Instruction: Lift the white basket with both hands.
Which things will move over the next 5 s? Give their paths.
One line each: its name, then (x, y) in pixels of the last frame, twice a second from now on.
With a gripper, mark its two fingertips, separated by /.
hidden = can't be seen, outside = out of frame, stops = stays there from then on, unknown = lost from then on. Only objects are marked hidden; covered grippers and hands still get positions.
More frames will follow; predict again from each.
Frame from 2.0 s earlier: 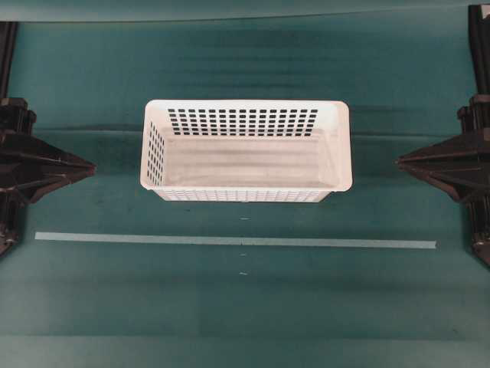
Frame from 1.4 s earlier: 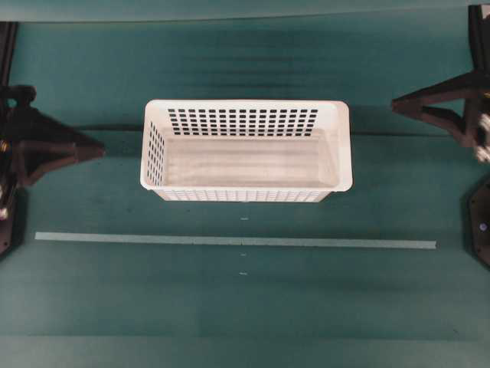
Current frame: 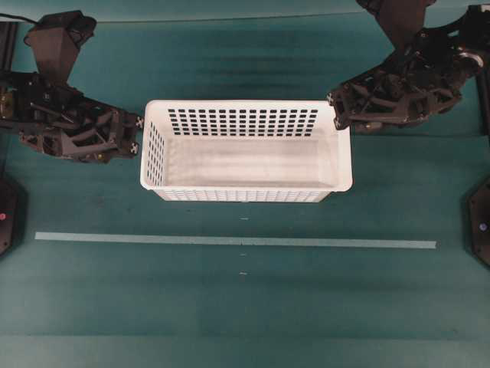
white perforated plastic basket: (246, 150) (246, 150) (246, 150) (246, 150) (245, 150) (245, 150) (245, 149) (245, 146) (247, 155) (244, 189) (244, 217)
robot's left gripper: (137, 147)/(141, 147) (120, 149)/(167, 149) (122, 151)/(169, 150) (140, 149)/(185, 147) (149, 151)/(193, 149) (168, 151)/(172, 151) (170, 151)/(173, 151) (166, 143)/(169, 142) (168, 154)/(170, 154) (162, 189)/(164, 189) (163, 219)/(165, 219)
robot's right gripper: (347, 124)/(364, 121) (324, 135)/(375, 128) (303, 150)/(352, 145) (301, 154)/(348, 154) (302, 153)/(349, 154) (325, 156)/(334, 157) (326, 156)/(335, 156) (332, 156)/(342, 156) (335, 165)/(345, 164) (331, 195)/(341, 194) (332, 228)/(341, 227)

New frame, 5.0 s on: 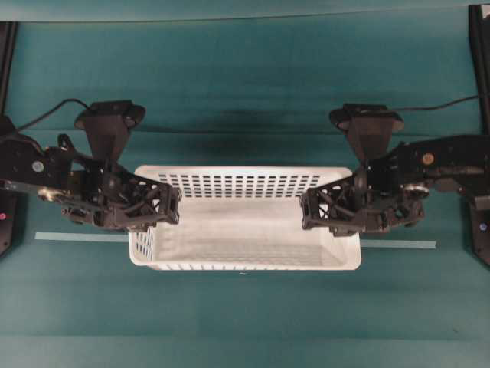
robot's left gripper: (163, 219)/(165, 219) (167, 225)/(169, 225) (165, 227)/(167, 227) (165, 228)/(167, 228) (150, 228)/(182, 230) (147, 227)/(187, 230) (135, 210)/(170, 218) (109, 180)/(119, 196) (101, 154)/(88, 190) (54, 125)/(25, 185) (31, 115)/outside
robot's right gripper: (332, 229)/(341, 228) (332, 233)/(342, 232) (328, 235)/(338, 234) (328, 236)/(338, 235) (322, 238)/(343, 235) (304, 235)/(354, 230) (308, 215)/(356, 207) (323, 185)/(352, 154) (361, 179)/(368, 125) (423, 169)/(418, 99) (452, 182)/(435, 106)

